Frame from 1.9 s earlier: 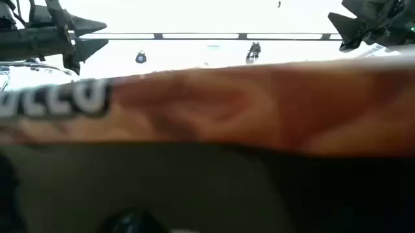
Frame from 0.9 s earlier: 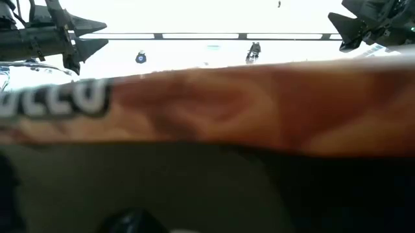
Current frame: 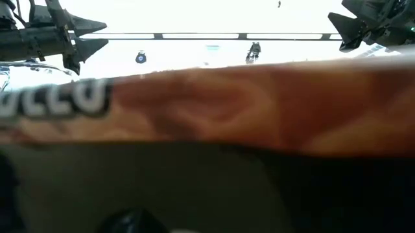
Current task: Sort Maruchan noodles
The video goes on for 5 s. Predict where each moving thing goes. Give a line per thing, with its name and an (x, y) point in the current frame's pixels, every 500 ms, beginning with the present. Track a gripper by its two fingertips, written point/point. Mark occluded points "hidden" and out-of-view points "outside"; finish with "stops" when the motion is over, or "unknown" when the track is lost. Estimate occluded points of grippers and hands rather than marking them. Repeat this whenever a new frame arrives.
robot's right gripper: (329, 23)/(319, 34) (329, 24)/(319, 34) (329, 23)/(319, 34) (329, 24)/(319, 34) (329, 24)/(319, 34) (329, 24)/(319, 34) (329, 24)/(319, 34) (329, 23)/(319, 35) (328, 23)/(318, 36) (324, 26)/(316, 39) (320, 30)/(316, 43)

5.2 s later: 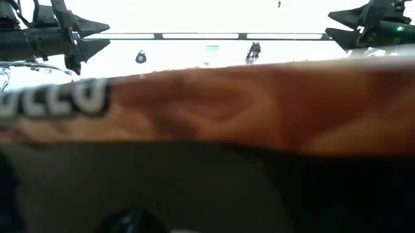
robot's left gripper: (111, 41)/(111, 28) (116, 40)/(116, 28) (129, 47)/(133, 37) (143, 57)/(149, 49) (161, 65)/(168, 59) (180, 71)/(186, 65) (198, 75)/(203, 69) (209, 81)/(213, 74) (205, 75)/(209, 69) (199, 80)/(202, 74) (196, 75)/(200, 69)
robot's right gripper: (318, 35)/(317, 47) (318, 33)/(316, 48) (303, 54)/(307, 67) (305, 75)/(315, 85) (312, 92)/(325, 100) (318, 99)/(332, 105) (317, 100)/(331, 104) (330, 111)/(341, 112) (301, 109)/(315, 113) (289, 101)/(291, 103) (306, 122)/(296, 122)

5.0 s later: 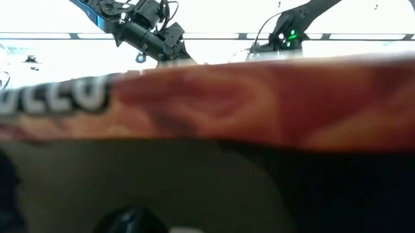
robot's left gripper: (196, 75)/(200, 69) (194, 76)/(198, 71) (192, 77)/(196, 73) (191, 78)/(195, 73) (191, 78)/(195, 73) (191, 78)/(195, 73) (191, 78)/(195, 73) (192, 82)/(196, 77) (180, 94)/(185, 91) (198, 77)/(202, 72) (213, 86)/(216, 80)
robot's right gripper: (306, 122)/(296, 122) (310, 132)/(299, 133) (315, 138)/(304, 140) (313, 139)/(306, 140) (317, 136)/(316, 136) (317, 125)/(317, 125) (318, 127)/(317, 128) (319, 127)/(320, 128) (300, 124)/(301, 126) (315, 124)/(317, 125) (318, 132)/(320, 135)

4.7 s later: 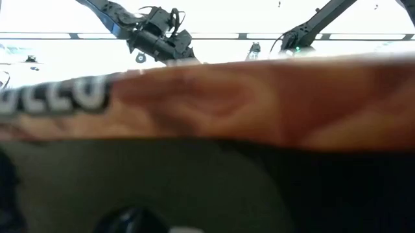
robot's left gripper: (205, 78)/(208, 73) (215, 84)/(218, 78) (214, 78)/(216, 72) (213, 79)/(216, 73) (213, 79)/(216, 73) (213, 79)/(216, 73) (213, 79)/(216, 73) (213, 79)/(216, 73) (213, 79)/(215, 74) (226, 76)/(227, 69) (247, 86)/(248, 79)
robot's right gripper: (314, 126)/(316, 128) (320, 134)/(323, 137) (325, 145)/(328, 149) (331, 148)/(333, 154) (328, 148)/(329, 152) (331, 148)/(331, 150) (326, 143)/(326, 143) (332, 135)/(332, 135) (312, 122)/(312, 122) (313, 122)/(313, 122) (326, 122)/(329, 126)

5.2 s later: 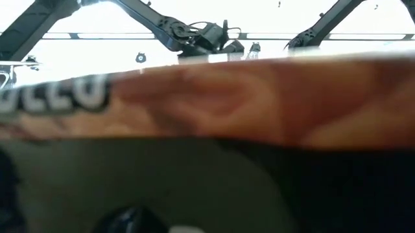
robot's left gripper: (256, 93)/(258, 87) (267, 95)/(268, 90) (275, 104)/(276, 99) (281, 111)/(283, 108) (276, 126)/(278, 126) (277, 139)/(278, 140) (273, 144)/(275, 147) (275, 132)/(278, 134) (281, 139)/(284, 140) stops
robot's right gripper: (334, 124)/(337, 127) (342, 143)/(344, 145) (332, 147)/(335, 150) (327, 147)/(329, 150) (320, 145)/(323, 149) (317, 145)/(320, 149) (316, 137)/(320, 141) (329, 137)/(333, 140) (328, 138)/(332, 140) (316, 131)/(320, 136) (318, 133)/(325, 140)

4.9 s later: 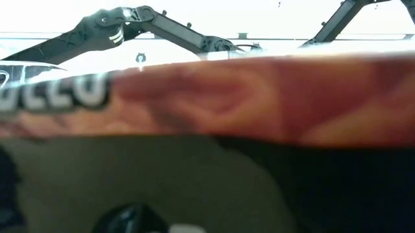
robot's left gripper: (281, 141)/(284, 143) (281, 141)/(284, 142) (281, 141)/(284, 143) (281, 141)/(284, 143) (281, 141)/(284, 143) (281, 130)/(284, 133) (278, 119)/(281, 121) (276, 108)/(279, 109) (263, 101)/(267, 99) (254, 82)/(258, 77) (255, 78)/(258, 74)
robot's right gripper: (314, 130)/(320, 138) (312, 132)/(320, 141) (308, 138)/(317, 148) (306, 135)/(314, 146) (309, 137)/(313, 143) (310, 136)/(314, 142) (309, 132)/(313, 137) (307, 118)/(309, 122) (305, 92)/(307, 95) (320, 73)/(321, 78) (348, 76)/(348, 82)

